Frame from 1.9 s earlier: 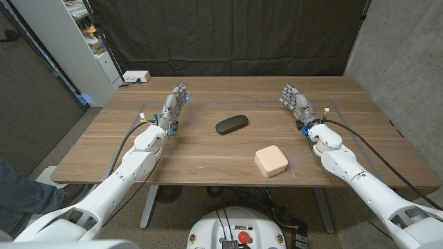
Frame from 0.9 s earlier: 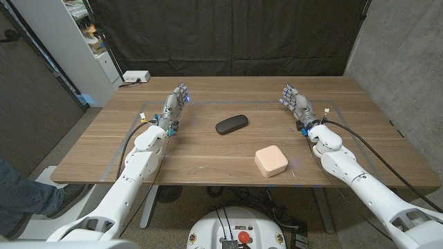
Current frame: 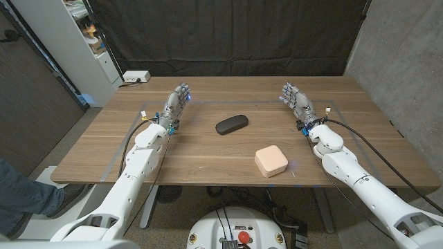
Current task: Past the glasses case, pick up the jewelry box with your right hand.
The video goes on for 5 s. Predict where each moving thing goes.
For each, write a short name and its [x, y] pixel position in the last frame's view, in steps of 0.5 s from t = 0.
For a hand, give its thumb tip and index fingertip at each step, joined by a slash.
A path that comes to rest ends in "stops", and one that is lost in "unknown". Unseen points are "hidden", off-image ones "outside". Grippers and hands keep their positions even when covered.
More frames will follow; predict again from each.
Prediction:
left robot hand: [176, 93]/[183, 82] [176, 92]/[183, 81] [176, 91]/[184, 80] [177, 91]/[186, 80] [179, 91]/[187, 80] [179, 91]/[188, 80] [180, 91]/[189, 80] stops
right robot hand: [292, 95]/[287, 82] [292, 94]/[287, 82] [294, 94]/[289, 81] [296, 94]/[291, 80] [298, 93]/[294, 80] [299, 94]/[296, 80] [300, 94]/[296, 79] [300, 94]/[295, 79] [299, 94]/[294, 79] stops

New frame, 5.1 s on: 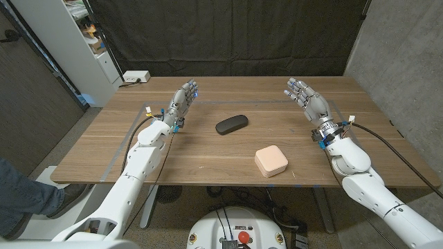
right robot hand: [297, 94]/[291, 79] [297, 94]/[292, 79] [298, 95]/[293, 79] [298, 95]/[293, 80] [298, 95]/[293, 80] [298, 95]/[293, 81] [297, 95]/[293, 80] [296, 96]/[291, 81] [295, 99]/[289, 84] [293, 102]/[287, 86] [292, 105]/[285, 88]

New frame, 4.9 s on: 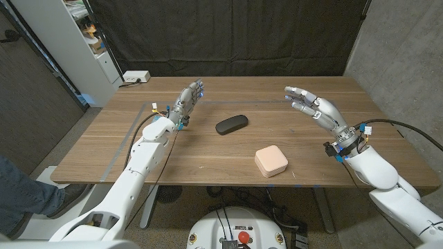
right robot hand: [292, 104]/[285, 88] [290, 108]/[283, 90] [289, 114]/[283, 94] [287, 120]/[282, 98] [285, 125]/[280, 101] [283, 129]/[278, 104] [279, 135]/[275, 108] [277, 140]/[272, 112] [275, 145]/[269, 117] [273, 150]/[266, 121] [272, 153]/[264, 123]

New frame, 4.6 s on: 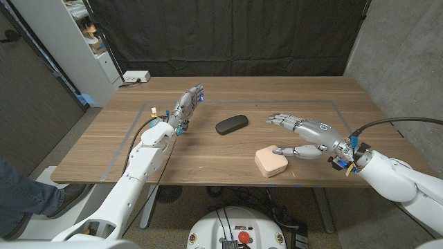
right robot hand: [273, 151]/[266, 122] [272, 154]/[263, 124] [271, 157]/[260, 126] [269, 159]/[257, 128] [267, 161]/[254, 130] [265, 162]/[252, 131] [265, 165]/[250, 132] [266, 167]/[249, 134] [268, 169]/[250, 137] [269, 172]/[252, 141] [269, 174]/[251, 144]

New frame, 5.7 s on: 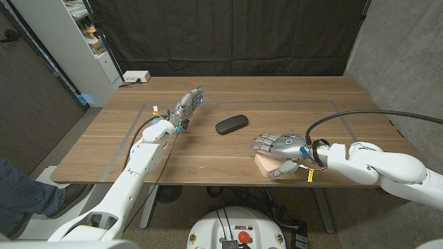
right robot hand: [269, 176]/[251, 147] [270, 176]/[251, 148] [271, 178]/[251, 150] [271, 178]/[251, 152] [271, 178]/[252, 154] [271, 178]/[253, 156] [269, 177]/[254, 159] [268, 176]/[256, 162] [267, 175]/[256, 163] [267, 174]/[256, 161] [267, 171]/[256, 157]

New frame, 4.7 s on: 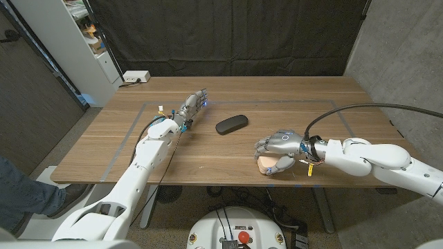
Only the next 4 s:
pale pink square jewelry box: [272, 158] [272, 156] [272, 153] [273, 150] [274, 148] [275, 145] [276, 141] [276, 136] [276, 131]
right robot hand: [267, 172]/[255, 159] [267, 170]/[256, 155] [267, 167]/[256, 152] [268, 164]/[257, 150] [269, 161]/[258, 147] [270, 159]/[259, 145] [270, 155]/[259, 141] [270, 150]/[259, 136] [270, 145]/[258, 131]

